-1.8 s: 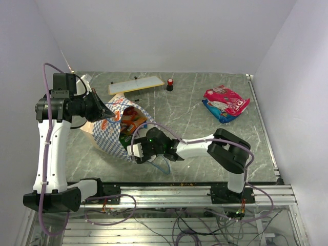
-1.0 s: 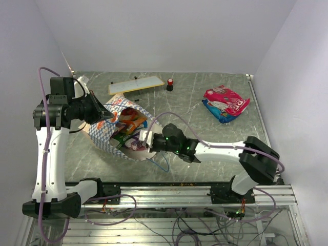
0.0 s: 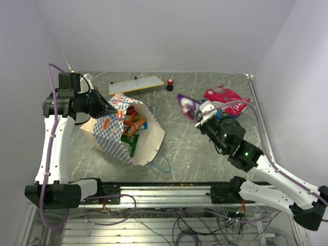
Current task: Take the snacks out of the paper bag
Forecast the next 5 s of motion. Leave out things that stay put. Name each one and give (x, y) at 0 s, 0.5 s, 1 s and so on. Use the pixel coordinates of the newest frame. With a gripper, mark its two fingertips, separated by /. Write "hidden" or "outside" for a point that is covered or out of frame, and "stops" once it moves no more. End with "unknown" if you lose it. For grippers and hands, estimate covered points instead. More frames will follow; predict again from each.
purple snack packet: (191, 107) (238, 85) (234, 95) (232, 98) stops
green snack packet: (128, 144) (128, 144) (128, 144) (128, 144) (128, 144) (128, 144) (128, 144) (127, 144) (125, 145) (124, 147) (121, 150)
small blue snack bar: (139, 126) (139, 126) (139, 126) (139, 126) (139, 126) (139, 126) (139, 126) hidden hidden hidden (137, 144)
robot's left gripper: (117, 111)/(117, 111) (119, 110)/(119, 110) (118, 109)/(118, 109) (118, 109)/(118, 109) (118, 111)/(118, 111) (118, 115)/(118, 115) (118, 117)/(118, 117) (118, 119)/(118, 119) (117, 122)/(117, 122) (117, 123)/(117, 123) (117, 125)/(117, 125)
robot's right gripper: (196, 111)/(197, 110) (233, 79)/(234, 79) (228, 95)/(229, 95) (221, 104)/(224, 103) (208, 102)/(220, 99) (163, 142)/(172, 131) (148, 153)/(151, 136) (131, 145)/(129, 128) (132, 138)/(131, 128) (130, 134)/(130, 133) (135, 137)/(135, 136)

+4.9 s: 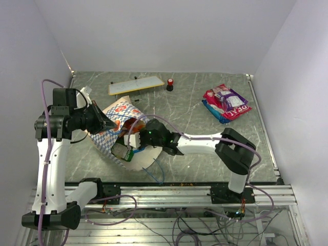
orange snack packet: (131, 129) (129, 138) (137, 142) (164, 144) (198, 110) (229, 92) (238, 90) (233, 94) (231, 96) stops
small blue snack bar: (137, 143) (135, 148) stops
robot's left gripper: (116, 125)/(116, 125) (117, 122)/(117, 122) (119, 117)/(119, 117) (120, 115)/(120, 115) (120, 114)/(120, 114) (121, 113)/(121, 113) (120, 111)/(120, 111) (120, 113)/(120, 113) (120, 114)/(120, 114) (121, 116)/(121, 116) (121, 117)/(121, 117)
robot's right gripper: (133, 136)/(133, 135) (136, 140)/(136, 139) (144, 137)/(144, 136) (175, 138)/(175, 137) (205, 102)/(206, 102) (241, 69)/(242, 68) (236, 82)/(237, 82) (222, 94)/(223, 94) (217, 100)/(217, 100) (202, 103)/(212, 97) (162, 150)/(164, 136)

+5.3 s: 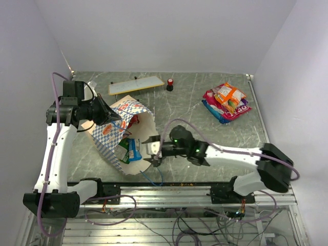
purple snack packet: (120, 134) hidden hidden hidden hidden (138, 140) (166, 116) (192, 84) hidden hidden (198, 119)
robot's left gripper: (121, 117)/(121, 117) (120, 118)/(120, 118) (119, 116)/(119, 116) (119, 117)/(119, 117) (118, 116)/(118, 116) (119, 111)/(119, 111) (119, 110)/(119, 110) (119, 110)/(119, 110) (118, 111)/(118, 111) (118, 113)/(118, 113) (118, 114)/(118, 114)
robot's right gripper: (143, 158)/(141, 143) (122, 143)/(120, 131) (121, 140)/(119, 131) (120, 135)/(119, 133) (128, 132)/(128, 130) (149, 147)/(148, 144) (179, 112)/(180, 110) (200, 98)/(202, 97) (206, 115)/(208, 114) (192, 126)/(202, 121) (181, 116)/(194, 108)

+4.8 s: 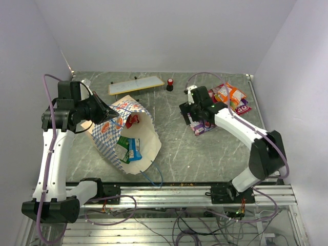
green snack packet: (120, 150) (120, 150) (120, 150) (120, 150) (118, 146) (120, 138) (120, 138) (121, 138) (123, 142) (124, 144) (128, 149)
small blue snack bar: (135, 150) (135, 150) (135, 150) (135, 150) hidden (132, 135) hidden (133, 132) hidden hidden (138, 134)
robot's left gripper: (118, 114)/(118, 114) (117, 116)/(117, 116) (116, 116)/(116, 116) (116, 119)/(116, 119) (117, 120)/(117, 120) (117, 120)/(117, 120) (117, 120)/(117, 120) (117, 120)/(117, 120) (117, 119)/(117, 119) (117, 117)/(117, 117) (118, 111)/(118, 111)
robot's right gripper: (186, 120)/(200, 114) (157, 152)/(161, 136) (133, 159)/(134, 143) (118, 158)/(118, 139) (115, 156)/(116, 139) (120, 143)/(120, 140) (112, 146)/(115, 131) (110, 142)/(112, 135) (113, 139)/(113, 138) (116, 140)/(116, 139) (122, 145)/(122, 144)

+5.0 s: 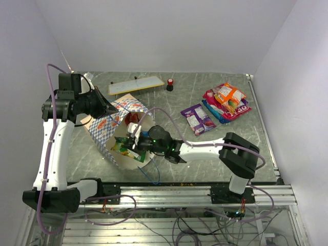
green snack packet: (128, 149) (153, 156) (176, 131) (197, 115) (198, 118) stops
robot's left gripper: (118, 110)/(118, 110) (120, 112)/(120, 112) (121, 113)/(121, 113) (121, 116)/(121, 116) stops
robot's right gripper: (122, 145)/(122, 144) (145, 152)/(145, 151) (170, 121)/(171, 120) (192, 105)/(192, 104) (192, 110)/(192, 109) (190, 112)/(191, 111) (179, 107)/(189, 98) (149, 163)/(152, 148) (128, 151)/(131, 136) (131, 140)/(135, 127) (136, 136)/(137, 134)

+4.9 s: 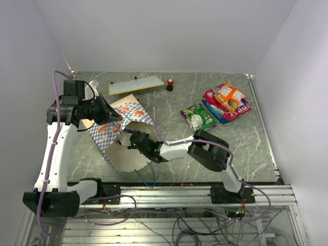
small blue snack bar: (132, 133) (129, 143) (145, 141) (174, 104) (193, 94) (196, 103) (196, 107) (197, 109) (198, 111) (199, 112) (200, 113)
robot's right gripper: (136, 136)/(137, 133) (137, 144)/(138, 142) (154, 144)/(155, 141) (180, 107)/(182, 105) (199, 102)/(201, 101) (199, 111)/(201, 110) (198, 114)/(200, 113) (200, 110)/(202, 110) (200, 117)/(202, 116) (199, 118)/(204, 116) (196, 112)/(208, 107)

